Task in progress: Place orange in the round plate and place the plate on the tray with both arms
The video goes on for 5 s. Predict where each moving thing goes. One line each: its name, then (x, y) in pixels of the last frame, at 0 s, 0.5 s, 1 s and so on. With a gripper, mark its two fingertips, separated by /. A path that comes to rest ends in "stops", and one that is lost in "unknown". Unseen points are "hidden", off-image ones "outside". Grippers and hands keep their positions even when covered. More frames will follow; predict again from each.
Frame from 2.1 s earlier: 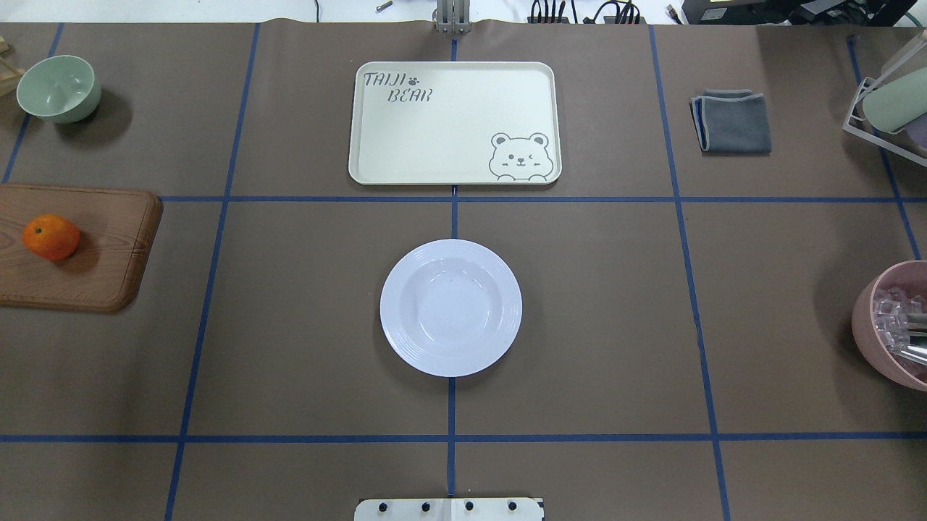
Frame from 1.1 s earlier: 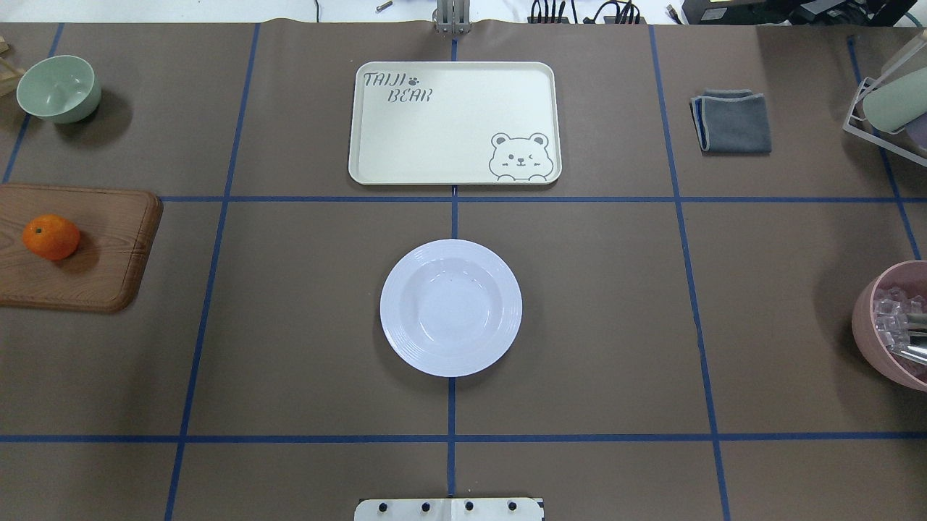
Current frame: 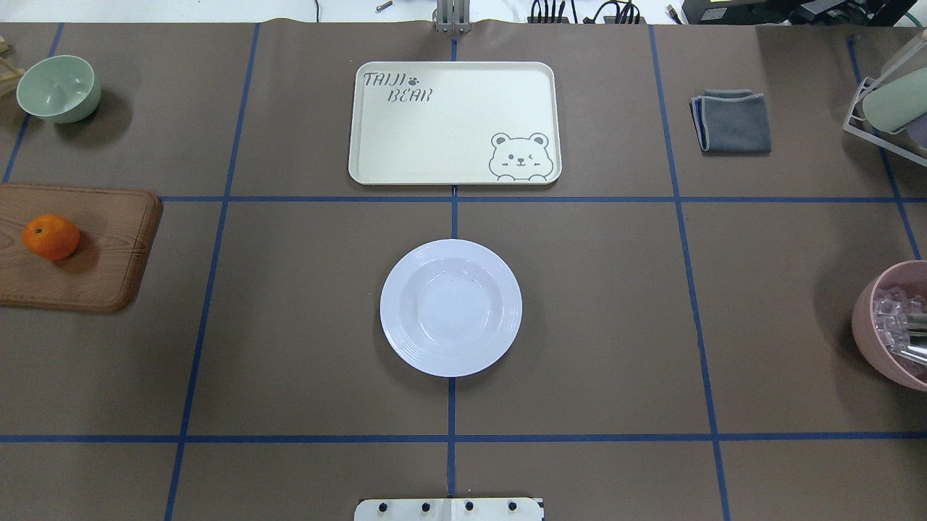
orange: (51, 237) (51, 237) (51, 237) (51, 237) (51, 237) (51, 237) (51, 237) (52, 238) (68, 238) (162, 217) (260, 201)
robot's left gripper: outside outside/(8, 208) outside/(17, 216) outside/(51, 219) (13, 221)/(67, 225) (20, 227)/(72, 231) (21, 229)/(73, 234) (28, 233)/(79, 238) (44, 237)/(84, 241) (77, 206)/(121, 208) (249, 206)/(294, 196)

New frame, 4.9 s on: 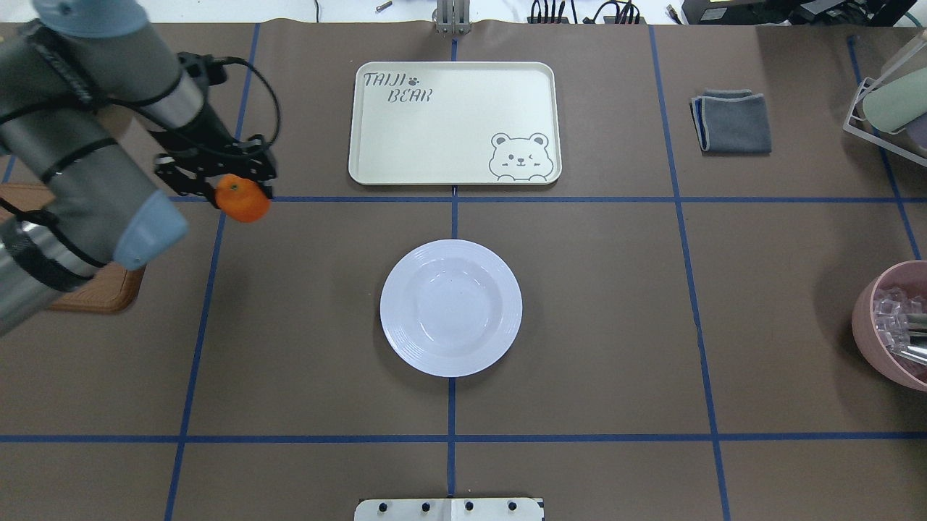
orange: (242, 198) (372, 220) (427, 261) (443, 286) (446, 298) (447, 305) stops
robot's left gripper: (221, 201)/(266, 193) (357, 227)/(402, 214) (413, 266)/(455, 254) (424, 295)/(465, 283) (422, 309)/(474, 295) (388, 281)/(443, 266) (288, 191)/(345, 177) (155, 132)/(217, 124) (94, 120)/(158, 118) (85, 123)/(150, 121) (80, 125)/(145, 123)
robot's right gripper: outside outside outside outside outside outside (814, 155)/(868, 165) (642, 189)/(687, 211) (556, 237)/(590, 264) (527, 264)/(560, 290) (506, 272)/(539, 296)

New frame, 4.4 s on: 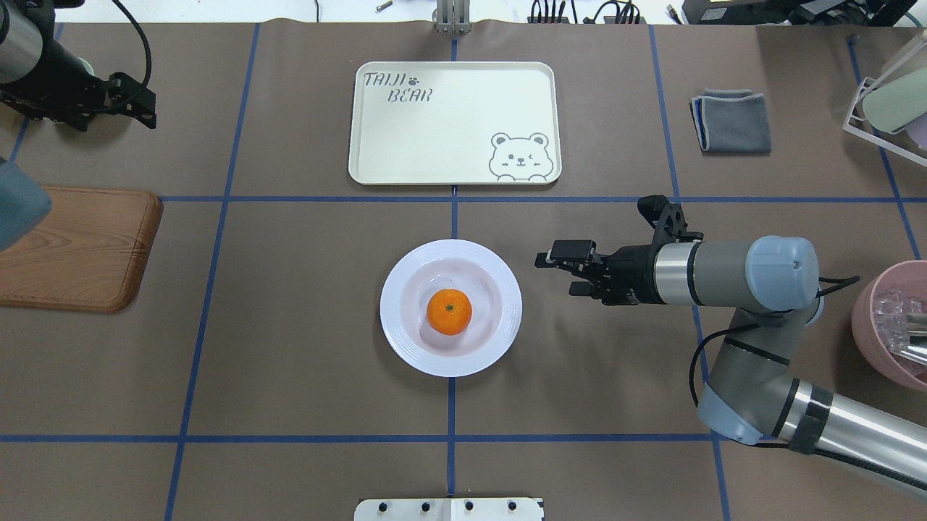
orange: (449, 311) (449, 311) (449, 311) (449, 311) (449, 311) (449, 311) (449, 311) (436, 308) (419, 296) (392, 245) (396, 167)
white round plate: (450, 307) (450, 307) (450, 307) (450, 307) (450, 307) (450, 307) (450, 307) (437, 304) (422, 298) (401, 256) (405, 180)
robot's left gripper: (86, 123)/(151, 121) (82, 124)/(147, 122) (77, 126)/(141, 124) (78, 128)/(143, 126) (78, 129)/(143, 126) (77, 130)/(142, 127) (75, 134)/(140, 131) stops
robot's right gripper: (535, 259)/(568, 285) (510, 271)/(543, 296) (497, 274)/(529, 298) (487, 283)/(519, 306) (475, 292)/(508, 314) (475, 293)/(508, 315) (469, 291)/(502, 313) (461, 291)/(491, 312) (462, 294)/(467, 297) (442, 262)/(445, 265) (448, 184)/(451, 187)

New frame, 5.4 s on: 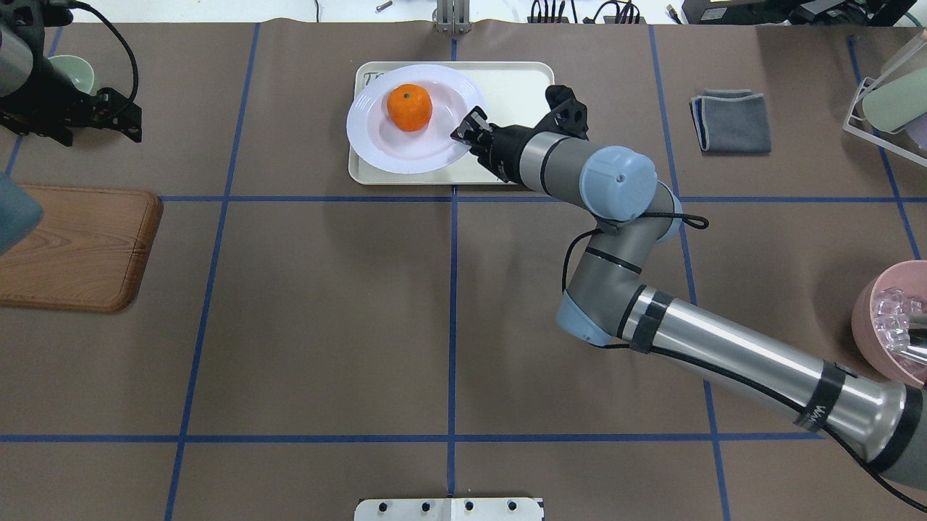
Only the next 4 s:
orange: (408, 107) (430, 88) (442, 96) (447, 102) stops
white round plate: (416, 119) (436, 97) (448, 106) (453, 113) stops
robot's left gripper: (71, 138)/(136, 135) (71, 139)/(136, 136) (72, 138)/(136, 136) (71, 137)/(135, 134) (61, 137)/(126, 135) outside/(42, 159) outside outside outside
robot's right gripper: (455, 126)/(458, 131) (469, 107)/(472, 111) (480, 116)/(485, 123) (512, 123)/(546, 143) (630, 141)/(684, 154) (857, 161)/(921, 158) outside outside outside

